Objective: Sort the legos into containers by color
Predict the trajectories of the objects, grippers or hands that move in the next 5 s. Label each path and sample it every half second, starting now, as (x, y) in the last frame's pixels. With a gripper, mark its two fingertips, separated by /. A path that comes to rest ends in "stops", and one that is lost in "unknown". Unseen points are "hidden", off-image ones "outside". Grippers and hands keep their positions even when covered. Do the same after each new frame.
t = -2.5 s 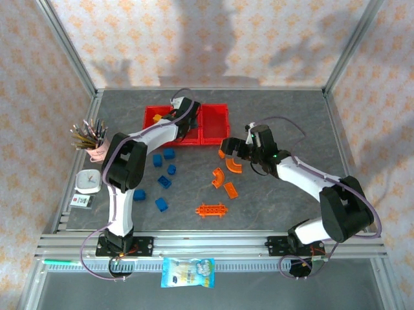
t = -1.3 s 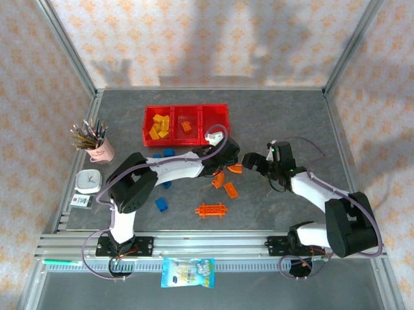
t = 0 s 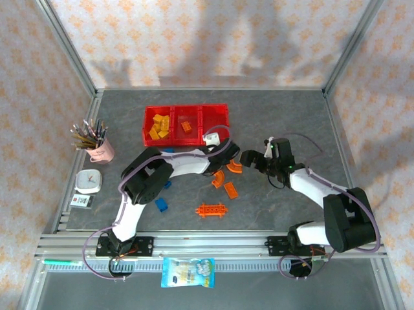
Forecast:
robot's left gripper: (215, 155)/(217, 154) (205, 141)/(207, 140) (187, 117)/(190, 117) (183, 115)/(191, 114) (195, 130)/(207, 129) (212, 164)/(227, 163) (211, 172)/(226, 171) (212, 173)/(223, 173) (213, 172)/(220, 173) (199, 150)/(206, 149) (180, 121)/(186, 119)
robot's right gripper: (243, 158)/(260, 164) (233, 154)/(250, 158) (226, 150)/(244, 154) (226, 147)/(244, 152) (236, 154)/(254, 160) (244, 167)/(262, 174) (245, 167)/(262, 174) (245, 167)/(262, 174) (244, 166)/(261, 173) (236, 157)/(253, 162) (225, 152)/(243, 155)

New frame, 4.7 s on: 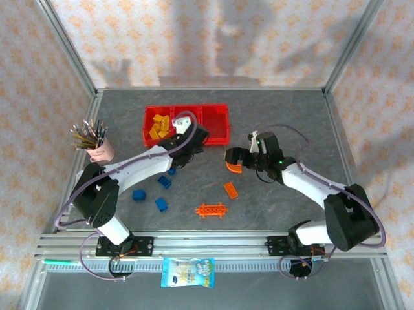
robot's left gripper: (186, 140)/(192, 139) (180, 118)/(187, 116) (179, 116)/(190, 113) (201, 132)/(217, 130) (220, 161)/(237, 158) (223, 160)/(240, 156) (223, 160)/(236, 157) (224, 160)/(232, 158) (223, 159)/(228, 158) (193, 125)/(199, 123) (173, 108)/(181, 108)
robot's right gripper: (227, 155)/(245, 159) (226, 149)/(244, 153) (228, 145)/(246, 150) (239, 151)/(257, 158) (253, 153)/(270, 162) (253, 155)/(270, 164) (252, 154)/(269, 163) (252, 154)/(268, 163) (252, 155)/(268, 163) (237, 156)/(254, 162) (228, 152)/(245, 158)

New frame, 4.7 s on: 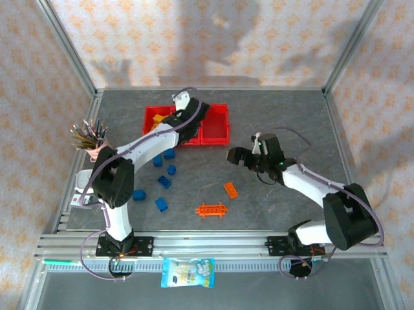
robot's left gripper: (179, 115)/(185, 113) (173, 106)/(183, 105) (180, 113)/(193, 112) (206, 164)/(221, 164) (216, 185)/(234, 184) (224, 187)/(241, 187) (230, 186)/(243, 186) (230, 185)/(237, 185) (219, 167)/(227, 167) (176, 121)/(184, 119) (176, 107)/(188, 104)
robot's right gripper: (230, 156)/(246, 161) (229, 151)/(246, 157) (234, 150)/(252, 155) (248, 165)/(267, 173) (254, 168)/(273, 178) (257, 167)/(275, 177) (257, 166)/(275, 176) (258, 166)/(275, 176) (254, 161)/(271, 169) (237, 154)/(255, 160) (237, 148)/(255, 154)

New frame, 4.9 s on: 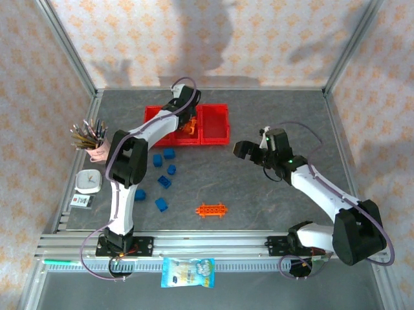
long orange chassis piece: (212, 210) (212, 210) (212, 210) (212, 210) (212, 210) (212, 210) (212, 210) (210, 211) (207, 193) (192, 146) (186, 129)
robot's left gripper: (175, 108)/(187, 105) (184, 120)/(198, 119) (200, 162)/(215, 168) (211, 191)/(226, 203) (208, 201)/(221, 216) (210, 201)/(219, 216) (209, 204)/(217, 217) (210, 207)/(214, 213) (208, 193)/(212, 197) (188, 130)/(194, 130) (179, 118)/(191, 116)
robot's right gripper: (237, 149)/(255, 154) (236, 152)/(255, 157) (239, 167)/(258, 172) (242, 173)/(261, 179) (245, 175)/(263, 182) (245, 174)/(262, 182) (245, 174)/(263, 181) (246, 174)/(263, 181) (243, 169)/(260, 175) (233, 154)/(251, 159) (231, 151)/(250, 155)

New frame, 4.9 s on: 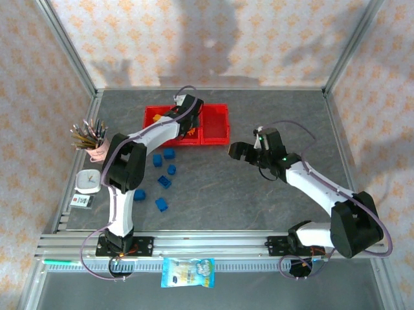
blue brick: (161, 204) (161, 204) hidden hidden hidden hidden hidden hidden hidden hidden (214, 122)
robot's left gripper: (181, 119)/(191, 118) (170, 113)/(186, 109) (153, 147)/(174, 141) (140, 155)/(161, 144) (136, 157)/(156, 144) (135, 157)/(155, 144) (142, 152)/(162, 142) (153, 142)/(174, 134) (156, 139)/(177, 131) (146, 140)/(167, 131) (131, 156)/(152, 145)
robot's right gripper: (232, 150)/(251, 155) (222, 152)/(242, 153) (190, 178)/(210, 170) (164, 203)/(181, 191) (154, 206)/(167, 195) (159, 204)/(164, 200) (178, 171)/(184, 168) (211, 125)/(217, 124) (208, 114)/(220, 113) (196, 134)/(212, 131) (172, 174)/(189, 166)

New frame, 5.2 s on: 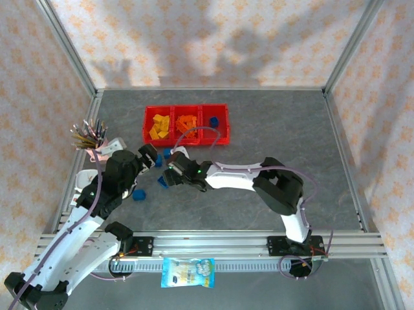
robot's left gripper: (129, 160)/(149, 148) (128, 162)/(147, 149) (130, 163)/(150, 150) (141, 157)/(161, 146) (151, 147)/(171, 138) (152, 145)/(171, 135) (136, 150)/(156, 139) (132, 157)/(151, 144) stops
robot's right gripper: (169, 175)/(186, 168) (165, 167)/(178, 165) (174, 168)/(179, 166) (197, 138)/(203, 138) (209, 120)/(215, 120) (205, 121)/(218, 121) (176, 151)/(193, 146) (163, 154)/(180, 150) (161, 151)/(176, 149) (166, 151)/(174, 150) (176, 151)/(183, 150)

